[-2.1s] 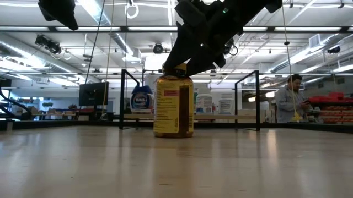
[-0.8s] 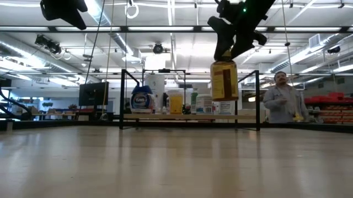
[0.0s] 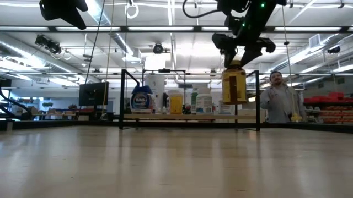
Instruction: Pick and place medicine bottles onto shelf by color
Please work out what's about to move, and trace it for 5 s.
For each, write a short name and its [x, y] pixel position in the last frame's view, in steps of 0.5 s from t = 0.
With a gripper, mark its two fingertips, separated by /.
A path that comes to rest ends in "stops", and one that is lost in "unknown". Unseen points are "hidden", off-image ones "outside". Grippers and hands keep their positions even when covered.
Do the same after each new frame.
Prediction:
amber bottle with yellow cap and label: [234, 83] [235, 86] [236, 88] [235, 88] [234, 88] [233, 90] [233, 93] stops
robot's right gripper: [226, 65]/[239, 66] [229, 72]/[242, 72] [229, 71]/[242, 72] [228, 71]/[241, 72] [228, 70]/[241, 72] [227, 71]/[241, 73] [225, 73]/[240, 75] stops

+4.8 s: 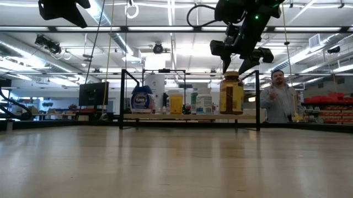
robot's right gripper: [224, 72]/[238, 74] [223, 73]/[237, 75] [219, 68]/[233, 70] [219, 69]/[232, 71] [219, 69]/[232, 71] [218, 69]/[232, 71] [219, 66]/[232, 69] [218, 66]/[231, 70] [221, 67]/[234, 70] stops

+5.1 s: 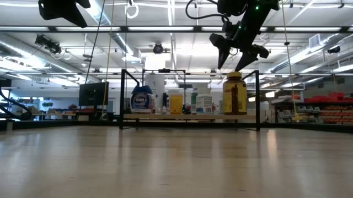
robot's left gripper: [85, 27]/[88, 8] [85, 27]/[88, 8] [85, 27]/[89, 8] [85, 27]/[88, 8] [85, 27]/[89, 9] [90, 26]/[95, 7] [98, 27]/[104, 9] [113, 13]/[114, 9] [126, 6]/[126, 6] outside [159, 12]/[159, 12]
robot's right gripper: [220, 68]/[236, 71] [217, 67]/[232, 71] [215, 65]/[231, 70] [214, 65]/[230, 71] [208, 53]/[223, 59] [212, 58]/[226, 66] [207, 51]/[220, 60] [221, 29]/[229, 37] [246, 35]/[246, 36] [266, 35]/[266, 35] [271, 44]/[271, 44]

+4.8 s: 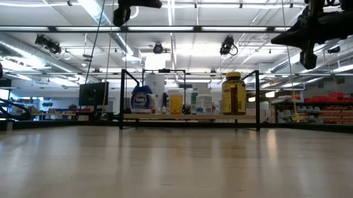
robot's left gripper: [161, 6]/[161, 5] [152, 26]/[152, 26] [117, 20]/[117, 20] [100, 23]/[100, 23] [94, 32]/[94, 32] [94, 50]/[94, 49] stops
robot's right gripper: [270, 42]/[270, 42] [274, 44]/[274, 44] [278, 47]/[278, 47] [285, 50]/[285, 50] [288, 50]/[288, 50] [290, 52]/[290, 52] [297, 66]/[297, 66] [285, 45]/[285, 45] [275, 27]/[275, 27] [272, 32]/[272, 32] [272, 42]/[272, 42]

